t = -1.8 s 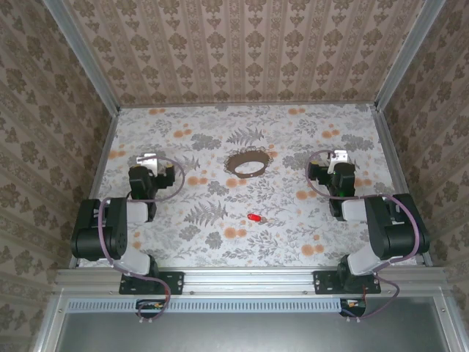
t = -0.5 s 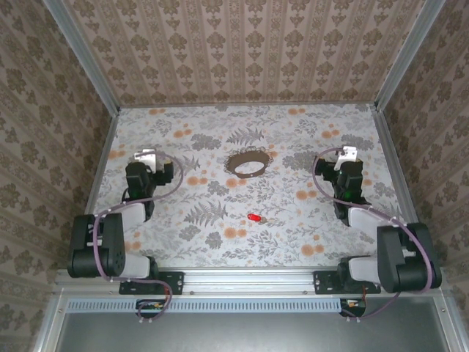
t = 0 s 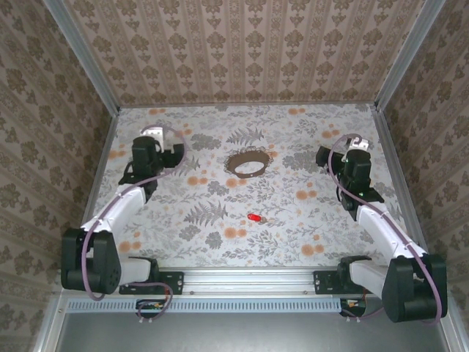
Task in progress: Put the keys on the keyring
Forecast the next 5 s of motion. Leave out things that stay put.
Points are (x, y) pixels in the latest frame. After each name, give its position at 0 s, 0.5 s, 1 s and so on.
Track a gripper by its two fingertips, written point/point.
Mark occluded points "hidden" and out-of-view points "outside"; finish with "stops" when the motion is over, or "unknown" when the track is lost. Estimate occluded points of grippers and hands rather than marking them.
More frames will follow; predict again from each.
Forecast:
robot's left gripper: (154, 147)/(178, 146) (192, 165)/(215, 166) (205, 158)/(227, 159) (198, 156)/(220, 155) (199, 156)/(220, 154) (199, 155)/(220, 153) (198, 154)/(219, 152) (198, 154)/(220, 151) (198, 154)/(220, 152) (197, 153)/(219, 151) (205, 131)/(223, 131)
robot's right gripper: (325, 149)/(350, 156) (296, 165)/(312, 169) (273, 171)/(281, 174) (265, 166)/(272, 168) (265, 167)/(272, 169) (264, 164)/(269, 166) (265, 165)/(269, 166) (265, 163)/(268, 163) (266, 164)/(268, 164) (267, 164)/(267, 164) (258, 142)/(258, 142)

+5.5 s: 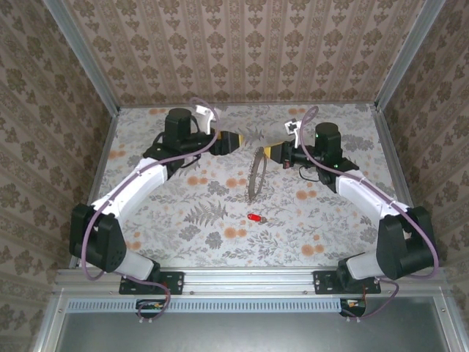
metal key organizer plate with rings: (256, 175) (245, 179) (233, 184) (227, 187) (228, 187) (229, 188) (229, 188) (229, 188) (229, 188) (229, 186) (230, 181)
robot's left gripper: (230, 135)/(242, 138) (233, 138)/(245, 140) (223, 141)/(237, 143) (222, 141)/(236, 142) (223, 142)/(237, 144) (223, 144)/(237, 146) (223, 144)/(237, 146) (222, 144)/(237, 146) (219, 145)/(233, 146) stops
robot's right gripper: (265, 149)/(265, 149) (262, 160)/(262, 160) (237, 156)/(237, 156) (243, 173)/(244, 173) (246, 179)/(251, 179) (251, 180)/(257, 179) (248, 178)/(254, 177) (246, 178)/(251, 177) stops

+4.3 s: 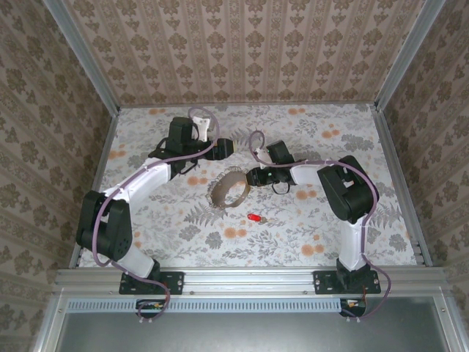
metal key organizer plate with rings: (229, 188) (230, 183) (230, 178) (232, 170) (241, 150) (244, 138) (243, 142) (243, 144) (242, 144) (249, 145) (258, 147)
robot's left gripper: (218, 145)/(233, 146) (218, 145)/(233, 146) (216, 144)/(231, 144) (208, 132)/(222, 132) (218, 112)/(228, 113) (235, 107)/(238, 108) (246, 115)/(248, 116) (252, 118)/(254, 120) (253, 120)/(255, 121) (255, 121)/(255, 121) (256, 124)/(256, 124)
robot's right gripper: (246, 180)/(250, 179) (248, 180)/(250, 179) (249, 175)/(249, 174) (247, 159)/(247, 159) (258, 127)/(259, 126) (258, 118)/(258, 118) (257, 121)/(257, 121) (257, 122)/(257, 122) stops

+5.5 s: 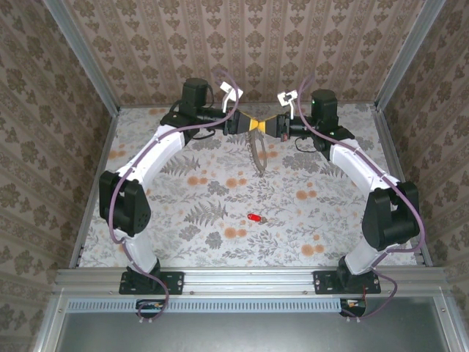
metal key organizer plate with rings: (257, 149) (258, 146) (259, 143) (256, 142) (245, 134) (246, 136) (250, 135) (250, 139) (259, 130) (260, 126) (260, 118)
robot's left gripper: (257, 124)/(258, 125) (257, 125)/(257, 125) (257, 125)/(257, 125) (255, 119)/(255, 119) (247, 107)/(247, 107) (250, 110)/(250, 110) (250, 111)/(250, 111) (250, 111)/(250, 111) (238, 93)/(241, 98) (248, 91)/(249, 94) (251, 89)/(251, 91)
robot's right gripper: (257, 125)/(258, 125) (258, 126)/(258, 126) (277, 111)/(285, 111) (266, 121)/(272, 121) (256, 118)/(260, 118) (250, 108)/(254, 109) (251, 110)/(252, 110) (251, 112)/(252, 112) (267, 105)/(267, 105) (268, 95)/(268, 95) (267, 89)/(267, 88)

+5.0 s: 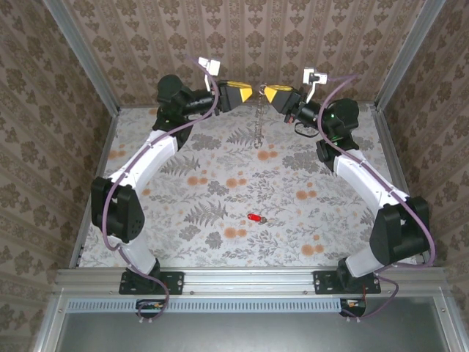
metal key organizer plate with rings: (260, 118) (259, 120) (257, 118) (256, 117) (256, 117) (257, 121) (251, 130) (246, 131) (248, 136) (248, 126) (239, 129)
robot's left gripper: (251, 89)/(251, 91) (251, 85)/(250, 87) (257, 88)/(256, 90) (257, 89)/(257, 90) (258, 89)/(258, 89) (254, 94)/(254, 94) (246, 97)/(246, 97) (245, 106)/(245, 106) (247, 110)/(247, 110) (246, 94)/(246, 94) (236, 99)/(236, 99)
robot's right gripper: (267, 89)/(267, 88) (265, 87)/(265, 87) (262, 86)/(262, 86) (261, 86)/(261, 86) (261, 86)/(261, 86) (283, 85)/(288, 83) (272, 95)/(276, 94) (263, 100)/(265, 100) (264, 106)/(266, 106) (275, 121)/(278, 123) (265, 168)/(271, 169)

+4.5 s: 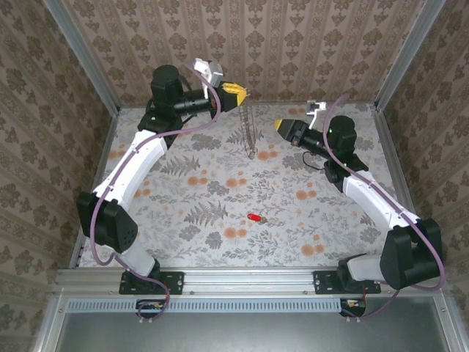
metal key organizer plate with rings: (248, 126) (239, 129) (230, 132) (221, 136) (220, 135) (220, 135) (226, 134) (219, 126) (226, 128) (221, 128) (225, 129)
robot's left gripper: (246, 93)/(246, 93) (236, 100)/(236, 100) (222, 107)/(222, 107) (217, 106)/(217, 106) stops
robot's right gripper: (275, 122)/(278, 123) (265, 169)/(270, 170) (259, 207)/(267, 207) (257, 220)/(265, 219) (256, 216)/(262, 216) (258, 216)/(262, 215) (260, 214)/(261, 214) (260, 204)/(260, 204) (259, 204)/(260, 204) (257, 205)/(261, 205) (260, 205)/(269, 206)

